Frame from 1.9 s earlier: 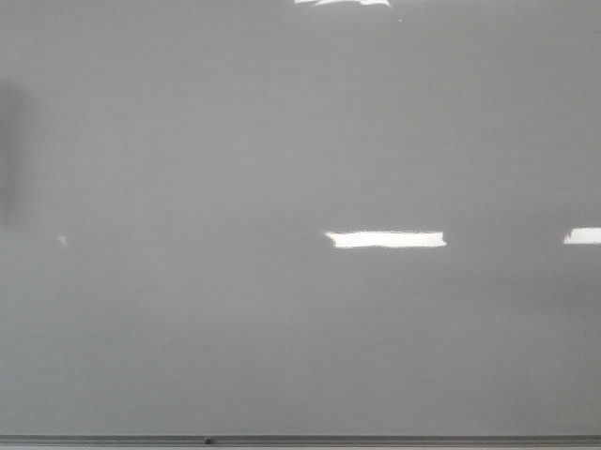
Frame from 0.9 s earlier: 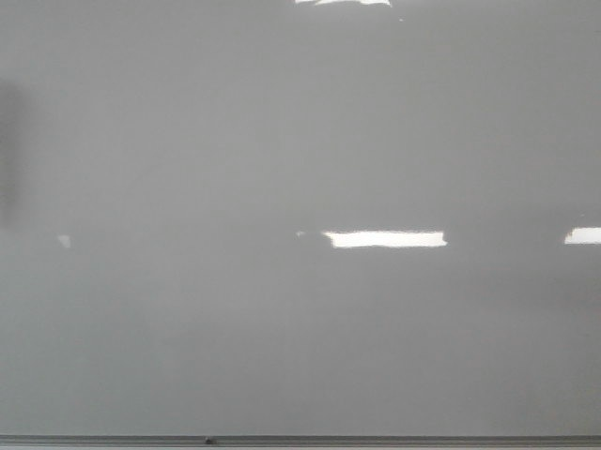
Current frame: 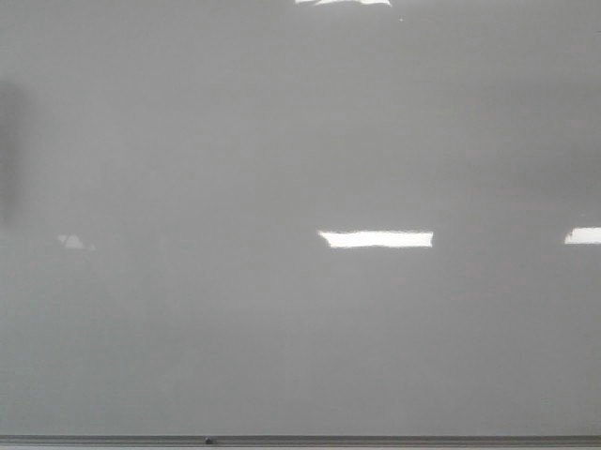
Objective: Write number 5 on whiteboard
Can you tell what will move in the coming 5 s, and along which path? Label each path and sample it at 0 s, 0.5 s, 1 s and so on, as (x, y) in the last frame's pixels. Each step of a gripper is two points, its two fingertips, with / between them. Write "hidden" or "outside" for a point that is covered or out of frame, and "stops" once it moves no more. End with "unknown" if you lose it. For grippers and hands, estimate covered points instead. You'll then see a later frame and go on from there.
robot's left gripper: outside outside outside outside outside outside outside outside (2, 52)/(9, 55) (182, 85)/(184, 92) (261, 118)/(262, 128)
robot's right gripper: outside outside outside outside outside outside outside outside outside outside (422, 45)/(409, 38)

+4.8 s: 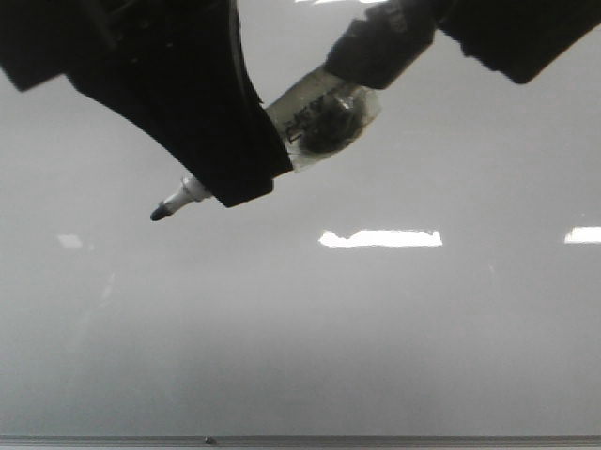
whiteboard marker with taped magnet: (280, 133) (294, 134) (342, 119) (434, 82) (541, 36) (564, 38) (531, 40) (511, 82) (520, 101) (495, 105) (537, 52)
robot's left gripper: (244, 114)/(245, 123) (266, 114)/(267, 124) (259, 78)/(266, 113) outside outside outside outside outside stops
robot's right gripper: (484, 7)/(467, 7) (402, 41)/(399, 38) (408, 42)/(405, 38) outside outside outside outside (532, 83)/(556, 85) (579, 146)/outside (533, 107)/(556, 108) (594, 51)/outside

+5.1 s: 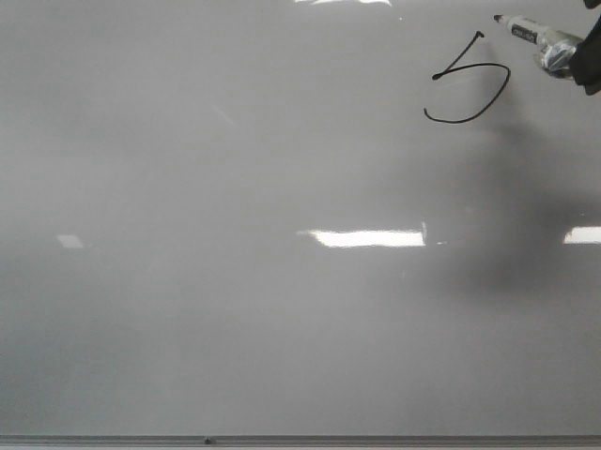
whiteboard marker with taped magnet: (545, 43) (541, 54) (540, 63) (514, 80) (489, 97) (468, 112) (467, 115) (451, 127) hidden hidden hidden
robot's left gripper: outside outside outside outside outside outside/(385, 0) (407, 15)/(421, 28) (396, 24)/(401, 31) (58, 20)/(68, 31) outside outside
robot's right gripper: (589, 60)/outside (580, 73)/outside (577, 96)/outside outside outside/(599, 91) outside outside outside/(593, 121) outside outside outside

